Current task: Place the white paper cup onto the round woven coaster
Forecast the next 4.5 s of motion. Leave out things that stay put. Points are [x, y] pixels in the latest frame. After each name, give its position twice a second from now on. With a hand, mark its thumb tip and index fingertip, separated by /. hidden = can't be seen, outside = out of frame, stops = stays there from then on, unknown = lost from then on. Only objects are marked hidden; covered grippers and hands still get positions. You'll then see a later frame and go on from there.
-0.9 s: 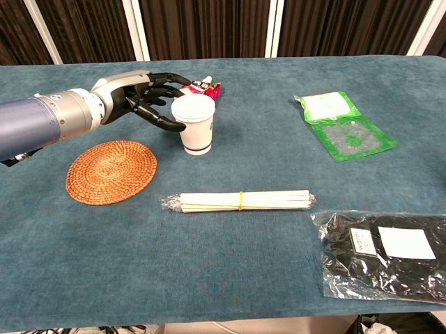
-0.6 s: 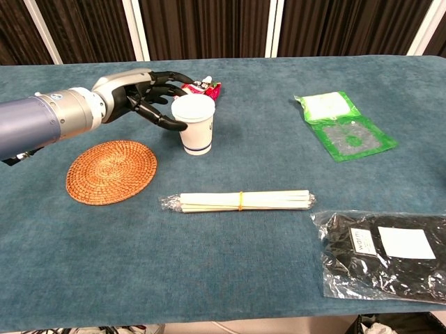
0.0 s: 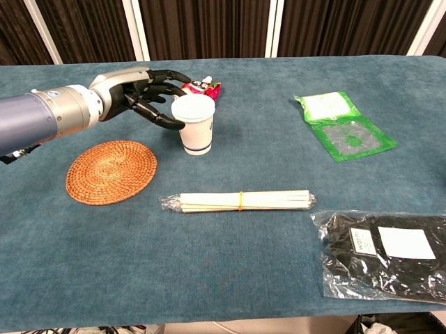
white paper cup: [194, 123] [194, 123] [194, 121] [196, 116] [157, 106] [89, 120] [88, 136] [100, 143] stops
left robot hand: [184, 125]/[190, 81] [187, 123]/[194, 79] [190, 120]/[199, 86] [192, 114]/[201, 82] [148, 106]/[163, 69] [76, 122]/[98, 83] [74, 138]/[98, 100] [86, 148]/[107, 105] [75, 156]/[99, 94] outside

